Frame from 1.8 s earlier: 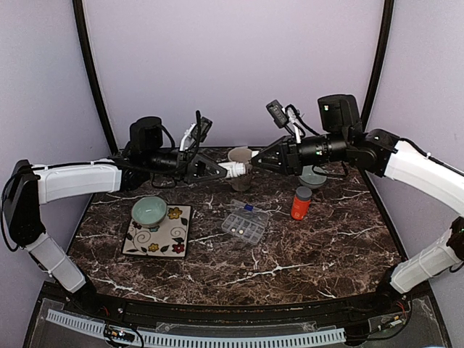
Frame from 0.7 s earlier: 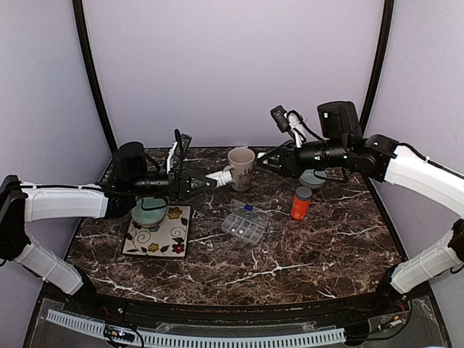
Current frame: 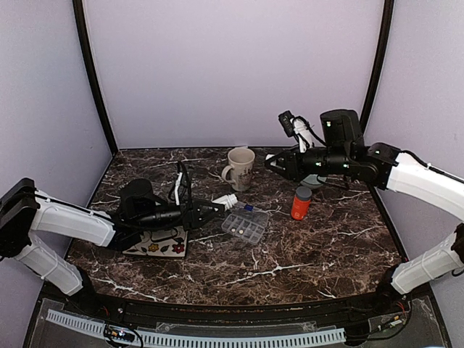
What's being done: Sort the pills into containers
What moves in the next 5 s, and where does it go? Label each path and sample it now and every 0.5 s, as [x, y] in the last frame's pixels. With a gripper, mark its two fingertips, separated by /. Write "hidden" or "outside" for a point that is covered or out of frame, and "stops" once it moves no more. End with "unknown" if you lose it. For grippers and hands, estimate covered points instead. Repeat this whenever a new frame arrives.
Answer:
white pill bottle: [224, 203] [228, 216] [234, 231] [236, 233] [240, 233] [241, 234] stops
white bottle cap: [270, 159] [277, 161] [282, 164] [285, 167] stops
robot's left gripper: [220, 206]/[223, 208] [224, 220]/[228, 222] [229, 233]/[233, 234] [232, 237]/[237, 238] [236, 236]/[241, 236] [236, 238]/[242, 239] stops
robot's right gripper: [266, 163]/[272, 160] [274, 164]/[280, 162] [279, 166]/[285, 165] [281, 170]/[287, 168] stops

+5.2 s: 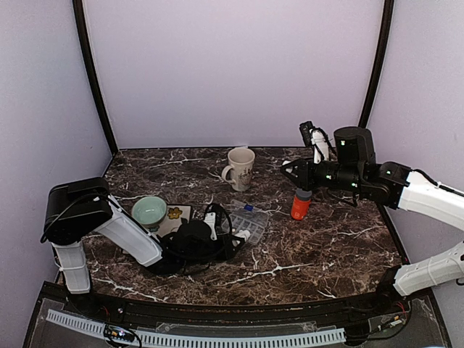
white pill bottle: [241, 237] [237, 238] [235, 235] [233, 212] [234, 192] [234, 185] [235, 182] stops
white bottle cap: [287, 166] [287, 166] [284, 167] [280, 165] [275, 159] [264, 162] [257, 167] [256, 172] [254, 174] stops
robot's left gripper: [235, 241]/[243, 241] [233, 242]/[240, 241] [232, 243]/[238, 243] [231, 225]/[234, 225] [231, 194]/[230, 193] [230, 187]/[226, 185] [234, 187]/[229, 184] stops
robot's right gripper: [282, 168]/[288, 167] [282, 169]/[288, 167] [280, 170]/[286, 169] [275, 166]/[281, 164] [271, 161]/[276, 159] [258, 165]/[263, 163] [254, 171]/[258, 169] [253, 177]/[257, 175] [251, 180]/[255, 178] stops

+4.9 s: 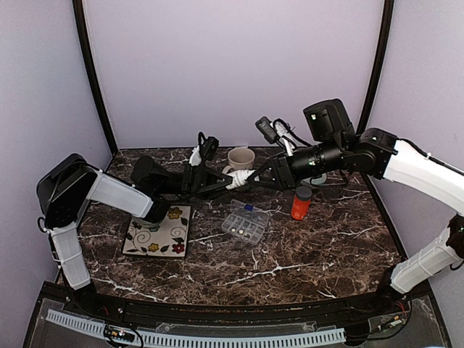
white pill bottle: [238, 179] [237, 180] [237, 181] [237, 181] [238, 181] [238, 180] [238, 179] [239, 176] [239, 171] stops
white bottle cap: [252, 175] [252, 175] [252, 174] [252, 174] [252, 175] [251, 173] [251, 172] [251, 169] [251, 164] stops
robot's left gripper: [236, 185]/[231, 182] [237, 187]/[232, 184] [238, 187]/[232, 183] [238, 186]/[232, 183] [238, 188]/[233, 184] [239, 187]/[234, 183] [240, 184]/[235, 182] [241, 181]/[237, 181] [241, 175]/[236, 174] stops
robot's right gripper: [249, 181]/[253, 178] [249, 179]/[253, 177] [249, 179]/[253, 176] [249, 179]/[253, 177] [249, 181]/[253, 179] [248, 179]/[252, 177] [248, 176]/[252, 174] [248, 174]/[253, 173] [248, 166]/[253, 166] stops

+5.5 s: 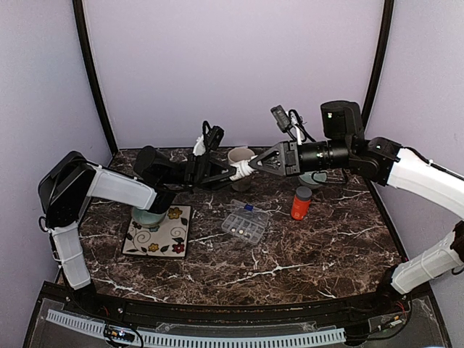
white pill bottle: [241, 170] [242, 168] [242, 165] [242, 162] [242, 159] stops
white bottle cap: [254, 162] [254, 160] [254, 158] [253, 152] [251, 147] [250, 145] stops
robot's left gripper: [241, 177]/[235, 173] [242, 175]/[236, 171] [243, 172]/[237, 169] [243, 171]/[237, 168] [244, 167]/[239, 166] [244, 164]/[241, 164] stops
robot's right gripper: [251, 164]/[255, 165] [252, 163]/[254, 163] [251, 161]/[254, 161] [250, 159]/[252, 159] [246, 149]/[249, 150] [244, 144]/[248, 145] stops

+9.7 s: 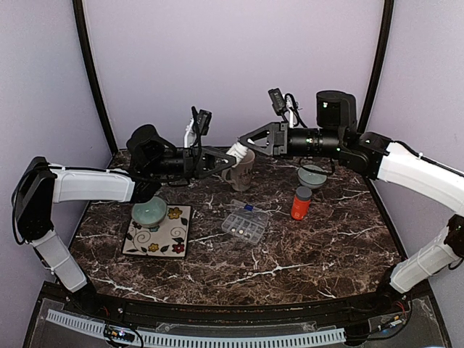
white pill bottle: [236, 153] [235, 153] [235, 153] [234, 155] [233, 156] [233, 156] [233, 155] [232, 155] [228, 145] [226, 141] [221, 140]
white bottle cap: [245, 141] [245, 141] [244, 141] [244, 142] [244, 144] [245, 145] [245, 145] [247, 149] [252, 162] [267, 179] [290, 207]
robot's left gripper: [238, 160]/[235, 161] [238, 160]/[235, 161] [237, 159]/[234, 161] [236, 161]/[233, 162] [235, 161]/[231, 163] [234, 161]/[231, 162] [233, 160]/[230, 162] [233, 162]/[230, 163] [228, 153]/[226, 155] [226, 148]/[225, 150] [218, 148]/[215, 150]
robot's right gripper: [240, 143]/[243, 145] [239, 143]/[243, 144] [239, 143]/[243, 144] [239, 144]/[243, 145] [238, 146]/[242, 147] [240, 147]/[244, 148] [241, 147]/[245, 149] [241, 150]/[245, 151] [244, 160]/[248, 161] [257, 178]/[262, 178] [290, 223]/[297, 222]

